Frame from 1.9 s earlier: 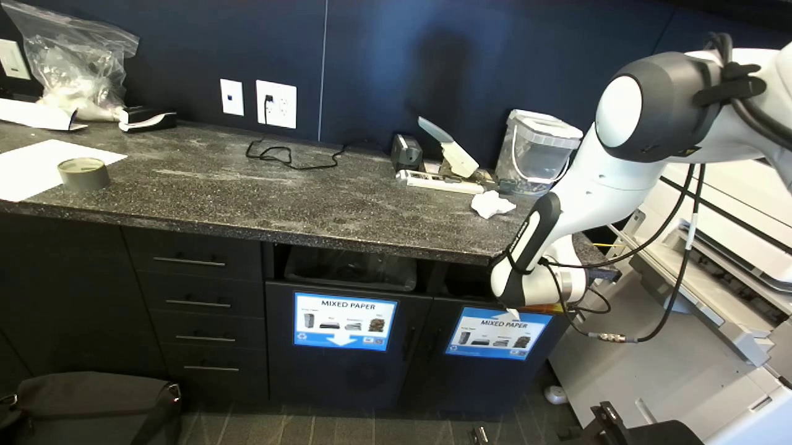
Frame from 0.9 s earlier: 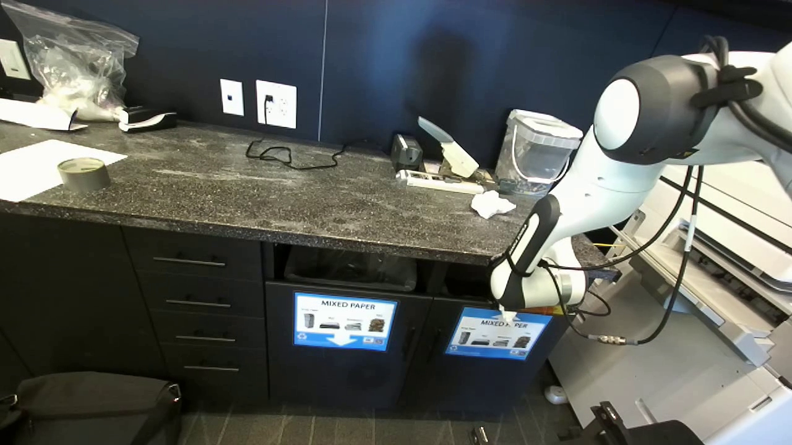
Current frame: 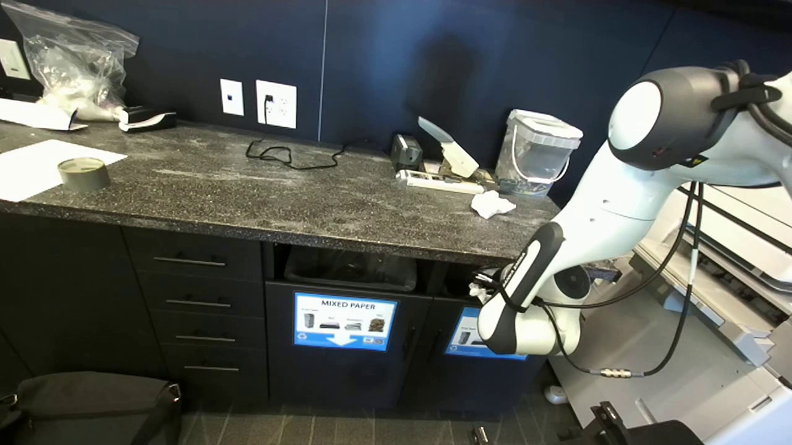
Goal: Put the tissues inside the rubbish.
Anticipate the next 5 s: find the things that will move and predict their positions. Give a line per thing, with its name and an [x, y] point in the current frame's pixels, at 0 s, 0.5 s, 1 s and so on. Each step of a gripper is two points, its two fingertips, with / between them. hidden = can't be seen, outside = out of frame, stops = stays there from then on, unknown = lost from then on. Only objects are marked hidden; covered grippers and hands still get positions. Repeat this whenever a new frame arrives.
gripper: [483, 285]/[478, 284] [481, 287]/[479, 286] [481, 282]/[479, 282] [484, 287]/[470, 286] [505, 291]/[477, 291] [513, 285]/[483, 288] [536, 283]/[505, 290] [549, 232]/[518, 239] [536, 199]/[504, 203] [536, 203]/[506, 203] [524, 197]/[495, 193]

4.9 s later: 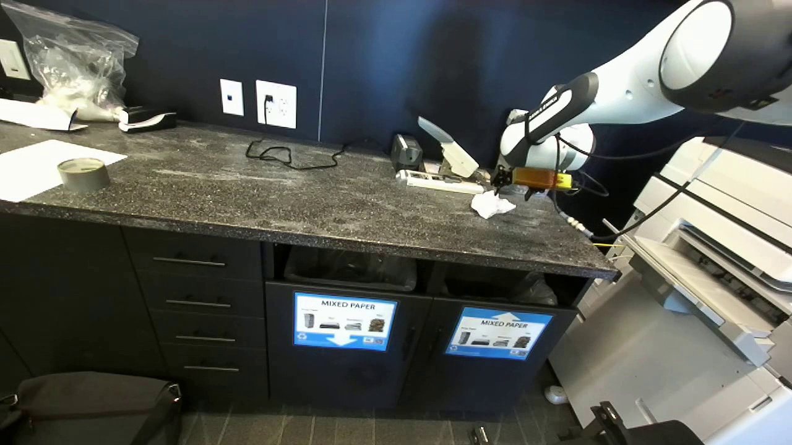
crumpled white tissue: [491, 204] [491, 204] [491, 204] [490, 203] [487, 203] [484, 205] [487, 214] [493, 225] [500, 240] [512, 265] [511, 287]
gripper: [525, 197]/[497, 194] [514, 198]/[487, 194] [508, 203]/[481, 199] [504, 205]/[481, 201] [496, 206]/[486, 205] [490, 209]/[486, 209] [488, 215]/[485, 215] [498, 229]/[494, 229] [507, 244]/[503, 244] [518, 261]/[514, 261] [521, 292]/[517, 292]

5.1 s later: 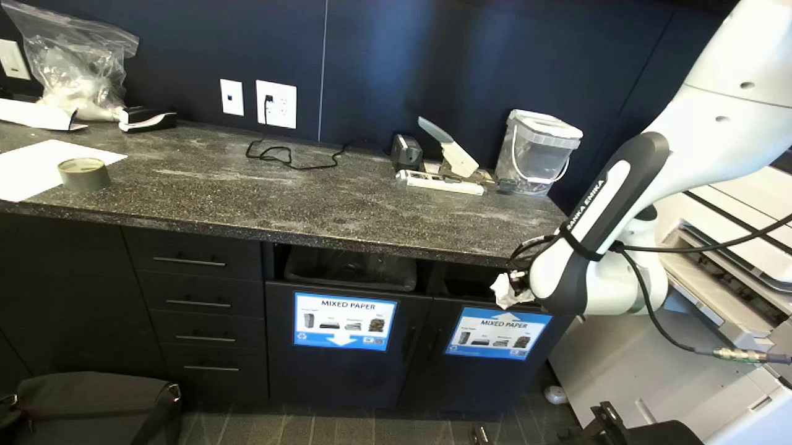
crumpled white tissue: [510, 289] [495, 293] [485, 292] [485, 287] [485, 284] [481, 282] hidden hidden hidden hidden hidden
gripper: [519, 291]/[515, 291] [498, 297]/[495, 297] [495, 292]/[491, 291] [494, 287]/[490, 287] [494, 283]/[490, 283] [488, 281]/[484, 280] [487, 280]/[481, 279] [496, 284]/[476, 282] [506, 281]/[477, 281] [521, 292]/[491, 295] [554, 300]/[521, 308]

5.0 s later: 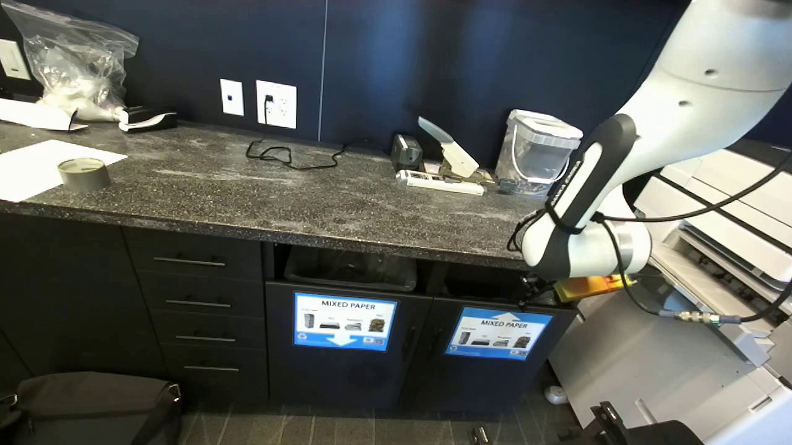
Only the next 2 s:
gripper: [554, 300]/[521, 308] [592, 259]/[557, 269] [656, 196]/[604, 204] [651, 144]/[588, 136] [651, 149]/[587, 142]

